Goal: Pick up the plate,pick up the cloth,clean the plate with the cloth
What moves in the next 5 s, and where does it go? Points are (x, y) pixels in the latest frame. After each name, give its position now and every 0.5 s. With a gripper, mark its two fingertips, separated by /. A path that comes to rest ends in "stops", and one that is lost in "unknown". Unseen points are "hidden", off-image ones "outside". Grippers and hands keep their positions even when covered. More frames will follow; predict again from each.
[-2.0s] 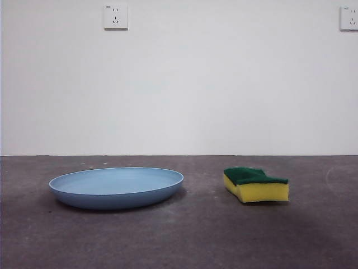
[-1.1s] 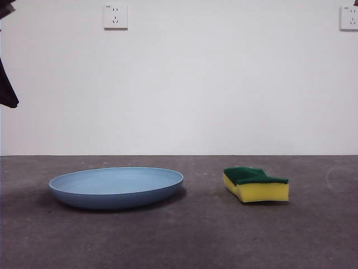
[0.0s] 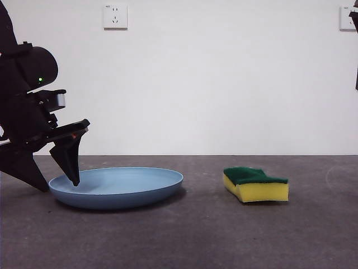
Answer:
blue plate: (116, 188) (115, 177) (94, 93) (80, 60) (79, 69) (116, 123) (166, 136) (176, 132) (194, 124) (189, 131) (162, 145)
yellow and green sponge: (256, 185) (256, 185) (256, 185) (255, 185) (252, 185) (213, 137) (193, 112) (226, 128) (178, 109) (248, 128) (191, 91)
left gripper: (46, 190)/(76, 185) (65, 171)/(69, 170) (44, 80)/(49, 79) (24, 48)/(28, 46) (25, 55)/(29, 54) (65, 105)/(69, 105) (110, 119)/(114, 118) (118, 116)/(122, 115) (133, 110)/(137, 109) (128, 113)/(132, 112) (107, 120)/(112, 120)
right gripper: outside (311, 69)/(351, 87) (262, 95)/(293, 104) (240, 173)/(261, 173) (251, 179)/(257, 179) (213, 129)/(219, 129) (193, 104)/(199, 105) (225, 121)/(231, 121) (176, 103)/(183, 104) (246, 122)/(252, 122) (192, 84)/(198, 85)

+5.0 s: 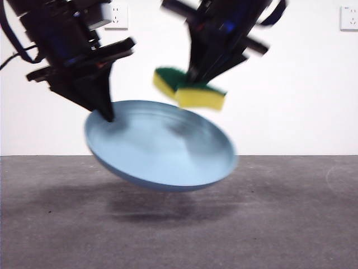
blue plate: (161, 146) (107, 182) (103, 188) stops
yellow and green sponge: (189, 89) (250, 15) (248, 24) (245, 160) (247, 186) stops
left gripper: (106, 120)/(111, 120) (57, 174)/(62, 174) (50, 150)/(85, 147) (62, 57)/(100, 43) (66, 49)/(104, 34) (77, 41)/(85, 37) (48, 42)/(51, 38) (37, 52)/(40, 47) (19, 40)/(24, 35) outside outside
right gripper: (190, 82)/(196, 83) (247, 5)/(253, 5) (248, 16)/(255, 16) (243, 154)/(250, 154) (228, 174)/(265, 174) (263, 46)/(272, 47) (318, 19)/(321, 22) (326, 41)/(329, 46) stops

